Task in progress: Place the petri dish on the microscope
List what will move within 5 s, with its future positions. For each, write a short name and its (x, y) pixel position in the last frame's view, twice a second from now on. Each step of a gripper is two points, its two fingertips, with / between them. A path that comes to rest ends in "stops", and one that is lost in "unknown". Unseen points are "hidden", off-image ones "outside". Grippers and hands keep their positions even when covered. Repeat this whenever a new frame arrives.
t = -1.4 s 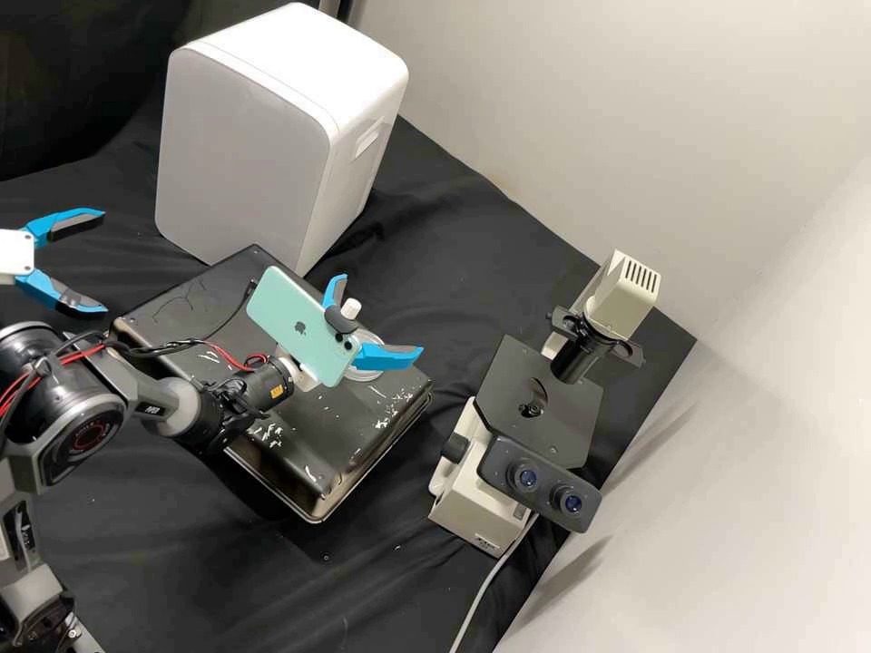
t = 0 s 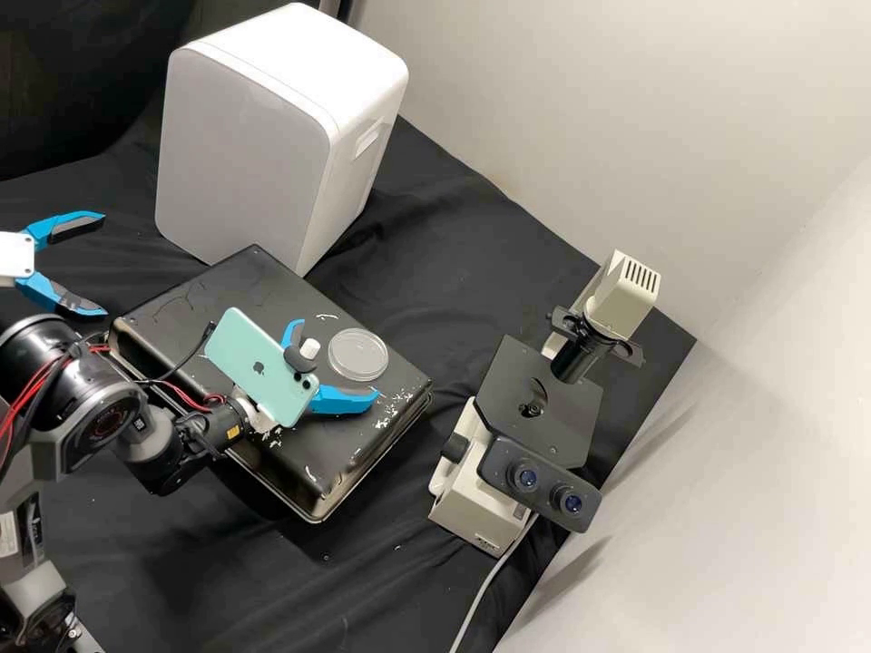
clear petri dish: (358, 354) (358, 354) (358, 354) (358, 354) (358, 354) (358, 354) (363, 358) (378, 362) (398, 365) (428, 375) (464, 388)
right gripper: (303, 320)/(380, 393) (315, 317)/(390, 388) (327, 313)/(400, 382) (339, 310)/(410, 377) (344, 312)/(407, 371) (348, 315)/(404, 368) (354, 316)/(409, 376) (374, 314)/(427, 383) (395, 316)/(447, 388) (428, 327)/(476, 398) (466, 342)/(511, 414)

